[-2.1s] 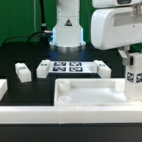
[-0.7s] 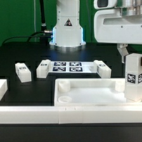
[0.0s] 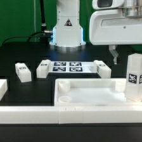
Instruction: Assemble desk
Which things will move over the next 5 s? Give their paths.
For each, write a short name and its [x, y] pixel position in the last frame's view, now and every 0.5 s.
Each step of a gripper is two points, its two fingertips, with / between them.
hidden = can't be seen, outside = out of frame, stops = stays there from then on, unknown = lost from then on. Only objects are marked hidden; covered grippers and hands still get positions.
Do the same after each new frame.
gripper: [122, 64]/outside [123, 64]/outside [127, 65]/outside [133, 64]/[141, 62] [131, 64]/outside [132, 63]/outside [126, 63]/outside [123, 62]/outside [125, 65]/outside [129, 68]/outside [134, 66]/[141, 64]

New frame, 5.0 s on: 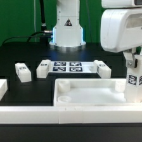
white desk top: [97, 94] [98, 94] [98, 94] [98, 94] [98, 94] [98, 94] [98, 94] [97, 94] [97, 93] [91, 91] [87, 91]
white desk leg: [135, 79] [136, 79] [136, 79] [135, 79] [136, 79] [136, 79] [136, 79] [135, 79] [135, 79] [127, 79] [122, 78]
gripper: [134, 66]/[141, 64] [132, 66]/outside [130, 65]/outside [132, 64]/outside [125, 64]/outside [120, 66]/outside [124, 67]/outside [130, 66]/[141, 64] [130, 66]/outside [124, 65]/[138, 66] [117, 64]/[129, 66]

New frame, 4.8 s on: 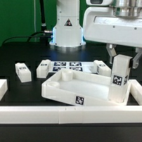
white desk top: [86, 89] [88, 92] stops
white desk leg: [120, 79] [123, 78] [125, 76] stops
gripper: [118, 64]/[130, 66] [112, 54]/[138, 57] [105, 40]/[133, 41] [101, 43]/[128, 43] [98, 48]/[123, 47] [94, 60]/[117, 59] [94, 62]/[116, 61] [92, 63]/[112, 63] [91, 61]/[111, 61] [93, 62]/[113, 62] [93, 62]/[113, 62]

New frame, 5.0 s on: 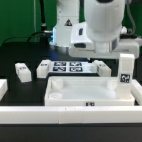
white desk leg: [103, 69] [103, 69] [103, 69] [103, 69] [103, 69] [102, 69] [99, 64] [97, 54] [97, 52] [96, 51] [95, 51]
gripper: [93, 62]/[113, 62] [90, 64]/[109, 66] [94, 65]/[113, 66] [93, 67]/[113, 68] [94, 69]/[113, 70] [97, 70]/[109, 71] [98, 70]/[106, 70] [93, 51]/[102, 51] [94, 53]/[103, 53] [94, 49]/[105, 48] [89, 47]/[100, 45]

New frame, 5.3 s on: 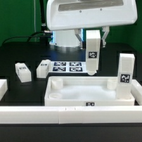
white desk top: [89, 92] [89, 92] [89, 92] [89, 92] [89, 92] [89, 92] [89, 92] [89, 92] [88, 92] [87, 92] [83, 93]
white desk leg: [125, 76] [125, 76] [125, 76] [125, 76] [125, 76] [125, 76] [125, 76] [125, 76] [125, 77] [123, 77] [119, 78]
white desk leg: [93, 52] [80, 55] [61, 56] [57, 57] [52, 58] [49, 61] [55, 67] [56, 69] [55, 70] [53, 73] [51, 73]
gripper: [86, 48]/[98, 47] [68, 51]/[81, 51] [50, 49]/[63, 50] [41, 49]/[54, 50] [41, 52]/[55, 52] [44, 55]/[57, 55] [48, 60]/[61, 60] [49, 62]/[62, 62] [48, 64]/[61, 64] [48, 67]/[60, 67] [43, 67]/[57, 68]

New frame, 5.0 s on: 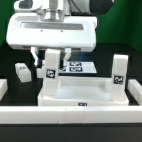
white desk top: [83, 93] [83, 93] [83, 93] [83, 93] [86, 92] [86, 92] [86, 92] [86, 92] [87, 92] [91, 92] [95, 91]
white desk leg: [119, 78] [119, 78] [119, 78] [119, 78] [122, 77] [122, 77] [122, 77] [122, 77] [123, 76] [127, 75] [131, 74]
white desk leg: [51, 73] [52, 74] [52, 74] [52, 74] [55, 74] [56, 74] [56, 74] [56, 74] [56, 74] [58, 74] [60, 74]
gripper: [43, 67]/[57, 68] [39, 60]/[68, 60] [40, 47]/[71, 46] [44, 51]/[74, 49] [51, 50]/[81, 44] [41, 51]/[71, 46] [41, 50]/[72, 47] [39, 59]/[69, 56] [43, 62]/[64, 59] [47, 62]/[60, 60] [51, 62]/[63, 61]

